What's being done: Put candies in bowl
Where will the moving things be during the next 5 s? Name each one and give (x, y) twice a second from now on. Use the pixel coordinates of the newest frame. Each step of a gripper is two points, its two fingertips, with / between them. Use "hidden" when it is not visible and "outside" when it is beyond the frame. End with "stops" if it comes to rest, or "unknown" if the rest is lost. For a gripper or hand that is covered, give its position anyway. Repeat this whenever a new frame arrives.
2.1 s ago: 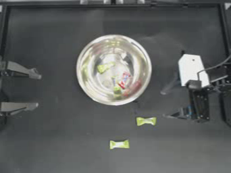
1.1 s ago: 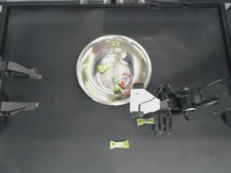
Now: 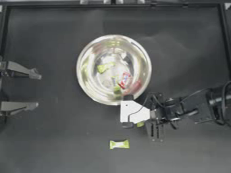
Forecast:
green wrapped candy: (146, 121) (146, 123) (134, 98) (124, 70) (118, 66) (122, 66) stops
left gripper: (41, 77)/(38, 104) (41, 77)/(38, 104) (41, 77)/(38, 104) (44, 79)/(41, 104) (44, 78)/(42, 103) (44, 79)/(42, 103) (48, 81)/(45, 105) (63, 89)/(61, 113) (78, 97)/(76, 121) (93, 106)/(90, 130) (108, 122)/(104, 144)
right gripper: (144, 115)/(145, 129) (145, 120)/(146, 125) (134, 95)/(134, 100) (122, 68)/(122, 73) (115, 61)/(114, 70) (116, 54)/(114, 76) (129, 55)/(128, 79) (150, 64)/(151, 90) (170, 73)/(173, 100) (186, 80)/(191, 108) (186, 81)/(191, 109)

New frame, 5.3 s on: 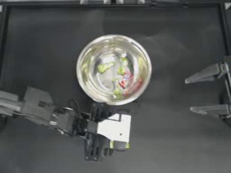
green wrapped candy: (119, 144) (119, 144) (119, 144) (119, 144) (119, 143) hidden hidden (115, 65) (113, 69) (110, 76) (110, 76)
left gripper: (116, 131)/(112, 151) (118, 132)/(114, 152) (119, 134)/(116, 152) (120, 136)/(118, 151) (120, 140)/(119, 145) (121, 136)/(120, 141) (118, 107)/(117, 112) (115, 72)/(115, 77) (114, 60)/(115, 72) (112, 58)/(114, 79) (98, 65)/(99, 88)

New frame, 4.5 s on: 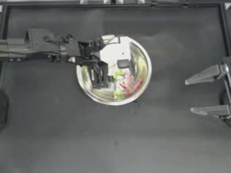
left gripper: (112, 58)/(114, 78) (99, 65)/(100, 88) (85, 72)/(85, 98) (68, 77)/(67, 103) (55, 79)/(53, 105) (47, 80)/(44, 105) (40, 80)/(37, 104) (36, 79)/(33, 103) (33, 76)/(30, 100) (26, 73)/(24, 97) (20, 72)/(18, 95)
right gripper: (186, 82)/(191, 110) (186, 81)/(191, 109) (186, 80)/(191, 108) (186, 78)/(190, 105) (186, 76)/(190, 103) (186, 75)/(189, 102) (188, 72)/(192, 100) (194, 69)/(198, 97) (201, 68)/(205, 96) (204, 66)/(207, 94) (210, 65)/(213, 93)

